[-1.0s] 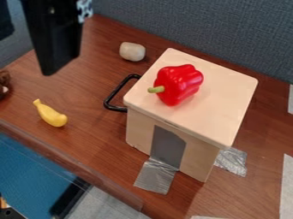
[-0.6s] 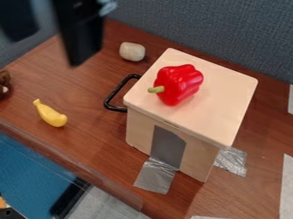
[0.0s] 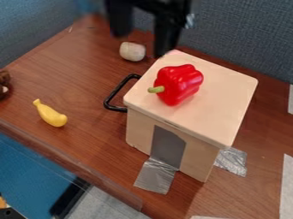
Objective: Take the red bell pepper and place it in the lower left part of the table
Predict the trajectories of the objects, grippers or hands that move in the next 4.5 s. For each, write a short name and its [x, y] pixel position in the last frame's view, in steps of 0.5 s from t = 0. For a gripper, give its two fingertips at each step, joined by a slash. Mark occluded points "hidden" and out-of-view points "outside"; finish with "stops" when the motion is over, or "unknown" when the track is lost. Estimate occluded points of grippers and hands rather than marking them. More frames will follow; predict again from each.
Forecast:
red bell pepper: [178, 84] [178, 84] [176, 83] [172, 77] [167, 59] [97, 21] [54, 41] [41, 76] [39, 81] [42, 83]
black robot gripper: [121, 35]/[163, 54] [144, 55]/[181, 75] [150, 67]/[185, 88] [150, 73]/[182, 94] [144, 59]/[179, 76] [79, 26]/[115, 33] [37, 45]/[69, 52] [25, 80]/[53, 85] [25, 85]/[53, 88] [25, 77]/[56, 82]

